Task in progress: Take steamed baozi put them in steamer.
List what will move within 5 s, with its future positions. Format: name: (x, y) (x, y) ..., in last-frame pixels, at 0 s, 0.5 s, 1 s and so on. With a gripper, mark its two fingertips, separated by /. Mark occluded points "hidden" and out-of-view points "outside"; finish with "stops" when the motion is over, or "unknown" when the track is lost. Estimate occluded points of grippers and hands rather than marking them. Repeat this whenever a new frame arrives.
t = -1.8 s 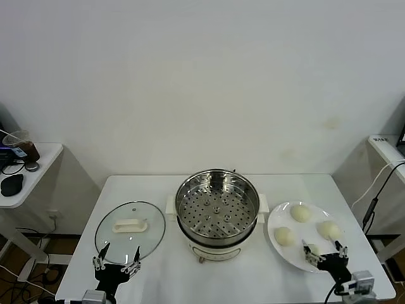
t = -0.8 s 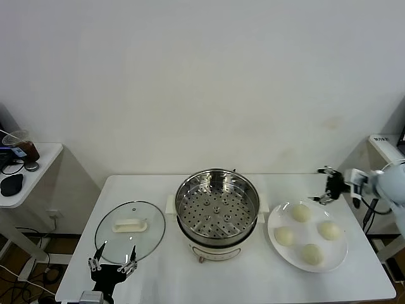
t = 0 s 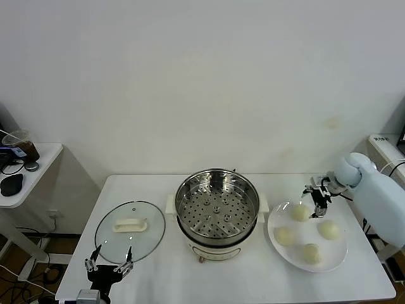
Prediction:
white baozi: (301, 213) (301, 213) (301, 211) (300, 210) (290, 192) (258, 162) (226, 161) (216, 176) (216, 186) (215, 191) (214, 191)
robot's left gripper: (101, 245)/(131, 247) (98, 246)/(127, 247) (98, 246)/(128, 247) (99, 245)/(129, 246) (102, 242)/(131, 243) (101, 238)/(130, 239) (99, 236)/(129, 236) stops
robot's right gripper: (302, 198)/(309, 219) (300, 201)/(306, 221) (299, 204)/(305, 223) (299, 207)/(302, 219) (292, 190)/(294, 198) (252, 150)/(257, 159) (214, 159)/(224, 165) (210, 182)/(221, 184) (210, 190)/(221, 192) (203, 186)/(224, 191) (217, 154)/(236, 169)

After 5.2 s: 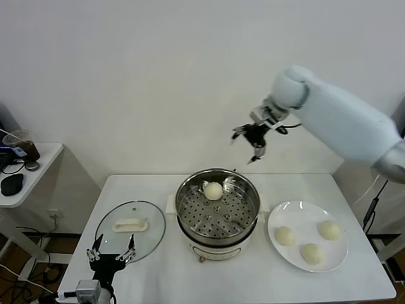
white baozi: (285, 236) (285, 236) (285, 236) (285, 236) (285, 236) (285, 236) (285, 232) (287, 206) (242, 186) (220, 190) (204, 200)
robot's right gripper: (238, 144)/(253, 164) (284, 184)/(291, 207) (289, 212)/(295, 235) (284, 222)/(290, 244) (283, 226)/(290, 248) (281, 226)/(288, 247) (286, 227)/(289, 238) (284, 198)/(287, 210) (240, 179)/(243, 190) (204, 189)/(206, 201) (192, 202)/(194, 214)

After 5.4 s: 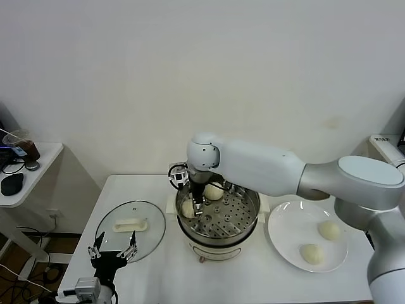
white baozi: (312, 254) (312, 254) (312, 254) (312, 254) (312, 254) (312, 254) (312, 254) (309, 239) (280, 198) (240, 183) (223, 196)
robot's left gripper: (104, 232)/(134, 231) (104, 232)/(133, 231) (102, 237)/(132, 236) (103, 241)/(132, 240) (102, 243)/(132, 242) (102, 245)/(131, 244) (102, 244)/(131, 243) (105, 243)/(134, 242) (103, 239)/(132, 238) (99, 237)/(129, 235) (100, 235)/(130, 233)
robot's right gripper: (192, 198)/(196, 218) (220, 167)/(226, 190) (289, 191)/(295, 216) (315, 234)/(325, 259) (316, 240)/(326, 264) (307, 240)/(316, 263) (308, 244)/(317, 265) (310, 239)/(315, 253) (277, 188)/(282, 201) (224, 176)/(236, 187) (210, 205)/(226, 207)

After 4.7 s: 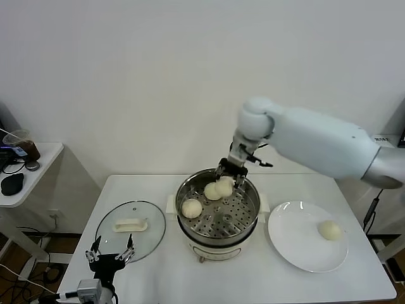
white baozi: (225, 187) (221, 203) (216, 218) (213, 228) stops
white baozi: (329, 230) (329, 230) (329, 230) (329, 230) (329, 230) (329, 230) (329, 230) (329, 230) (329, 230) (329, 230) (318, 219)
robot's left gripper: (100, 236)/(130, 234) (101, 235)/(130, 233) (101, 235)/(130, 233) (100, 235)/(130, 233) (103, 235)/(132, 234) (98, 242)/(127, 239) (94, 246)/(123, 243) (92, 247)/(122, 244) (93, 249)/(122, 245) (93, 249)/(122, 245) (96, 245)/(124, 242)
robot's right gripper: (217, 187)/(231, 194) (208, 215)/(224, 215) (203, 231)/(224, 228) (205, 214)/(231, 216) (256, 177)/(273, 199) (316, 204)/(327, 227) (337, 215)/(347, 237) (328, 218)/(337, 239) (323, 220)/(332, 241) (325, 224)/(331, 240) (317, 215)/(321, 227)

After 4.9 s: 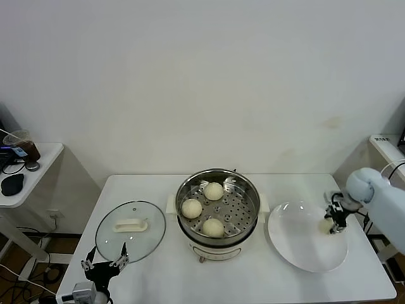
white baozi: (328, 225) (277, 191) (239, 183) (234, 196) (237, 202) stops
robot's left gripper: (95, 247)/(124, 243) (97, 239)/(126, 236) (95, 235)/(124, 232) (96, 236)/(125, 233) (97, 237)/(125, 233) (92, 238)/(121, 234) (93, 242)/(123, 238) (85, 231)/(116, 229) (86, 211)/(113, 220) (115, 213)/(121, 226) (125, 217)/(127, 231)
robot's right gripper: (323, 221)/(327, 233) (273, 180)/(276, 192) (235, 181)/(239, 193) (231, 194)/(235, 206) (233, 197)/(239, 213) (230, 173)/(235, 195) (247, 111)/(235, 133) (319, 122)/(295, 127) (337, 188)/(313, 185) (343, 207)/(319, 203) (343, 215)/(318, 211)

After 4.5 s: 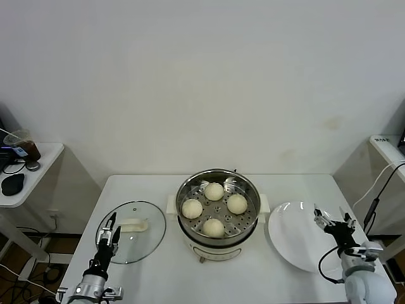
glass lid with cream handle: (130, 232) (130, 232) (130, 232) (130, 232) (130, 232) (130, 232) (121, 228) (112, 217) (131, 206) (182, 197) (216, 197)
robot's left gripper: (115, 213)/(121, 226) (125, 217)/(127, 231) (126, 212)/(128, 227) (125, 205)/(127, 219) (123, 200)/(125, 214) (123, 204)/(125, 213) (115, 207)/(116, 209) (94, 193)/(95, 195) (114, 180)/(115, 183) (169, 171)/(170, 173) (209, 168)/(210, 171)
robot's right gripper: (343, 207)/(319, 203) (343, 215)/(318, 211) (345, 219)/(321, 214) (345, 221)/(321, 216) (344, 223)/(319, 218) (342, 223)/(318, 219) (338, 221)/(314, 217) (337, 219)/(313, 215) (341, 220)/(316, 216) (347, 221)/(322, 216) (347, 223)/(322, 218)

